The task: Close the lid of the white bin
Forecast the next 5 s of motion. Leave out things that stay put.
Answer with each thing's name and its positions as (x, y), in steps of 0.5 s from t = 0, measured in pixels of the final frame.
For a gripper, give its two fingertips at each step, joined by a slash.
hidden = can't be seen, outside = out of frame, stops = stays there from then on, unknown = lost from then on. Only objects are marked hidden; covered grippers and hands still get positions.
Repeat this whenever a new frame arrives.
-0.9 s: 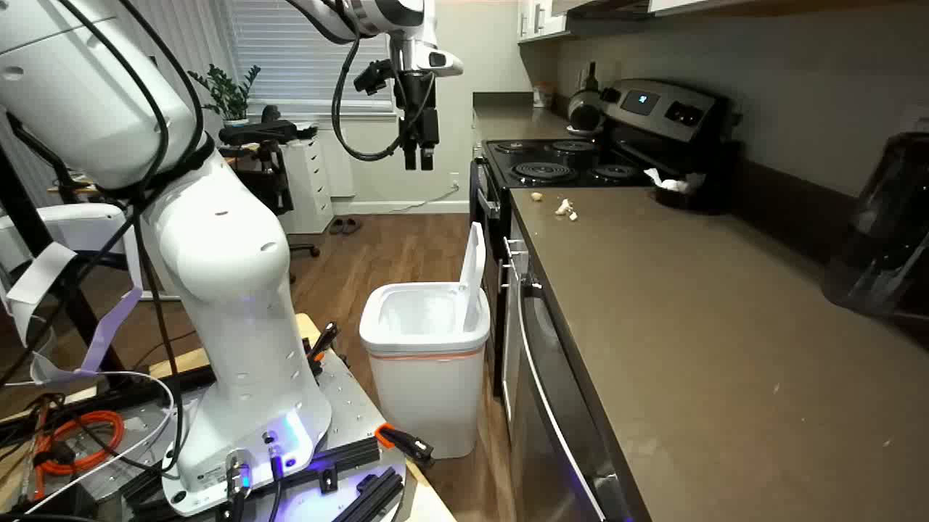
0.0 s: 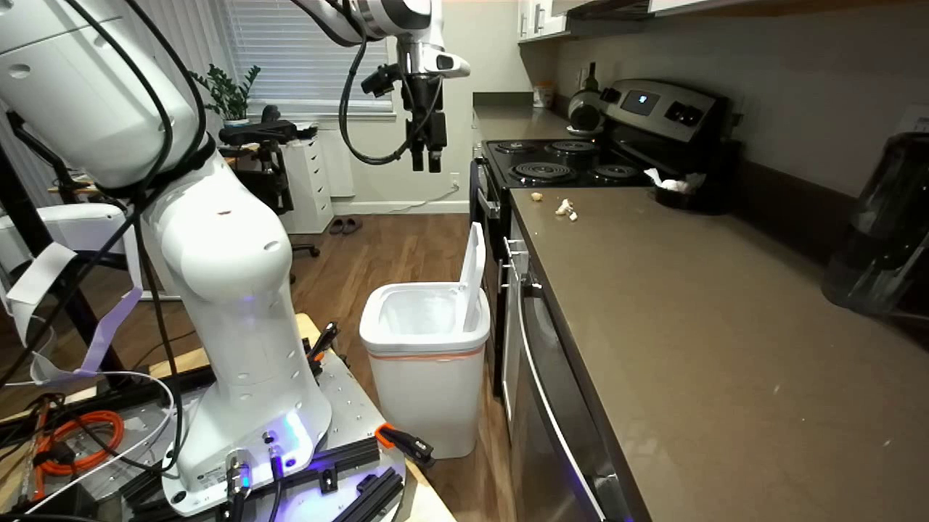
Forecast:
white bin lid: (472, 274) (472, 274) (472, 274) (472, 274) (472, 274) (472, 274) (472, 274) (465, 273) (458, 274) (450, 275) (445, 277)
gripper: (435, 172)/(420, 172) (493, 200)/(472, 195) (502, 210)/(479, 203) (494, 212)/(477, 206) (487, 220)/(481, 218) (488, 230)/(488, 230) (489, 235)/(489, 235) (476, 235)/(476, 235) (462, 238)/(462, 238) (451, 246)/(450, 245) (437, 253)/(437, 253)

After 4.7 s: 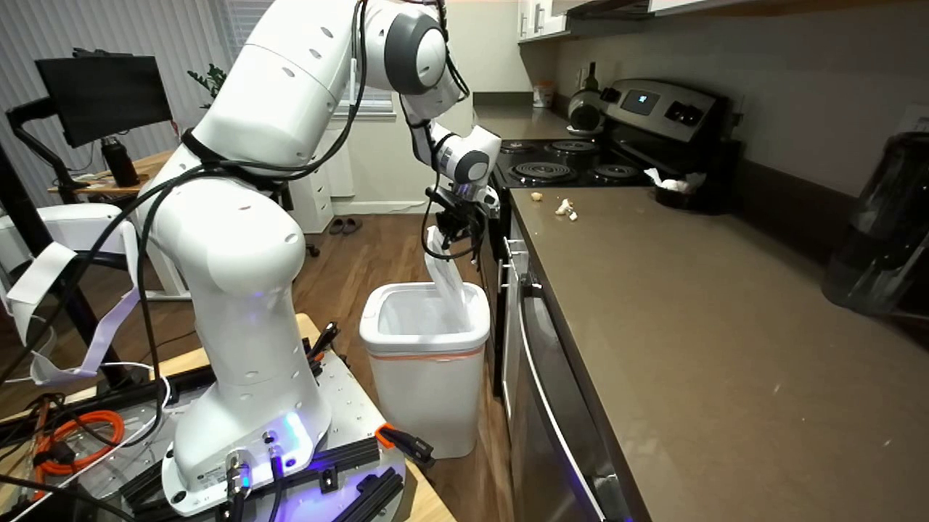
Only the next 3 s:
white bin lid: (447, 276) (444, 278) (442, 280) (437, 284) (430, 291) (424, 300) (421, 310)
gripper: (445, 249)/(445, 249) (435, 254)/(434, 254) (427, 253)/(426, 253) (431, 257)/(431, 257) (422, 276)/(422, 276) (414, 292)/(414, 292) (413, 303)/(413, 303)

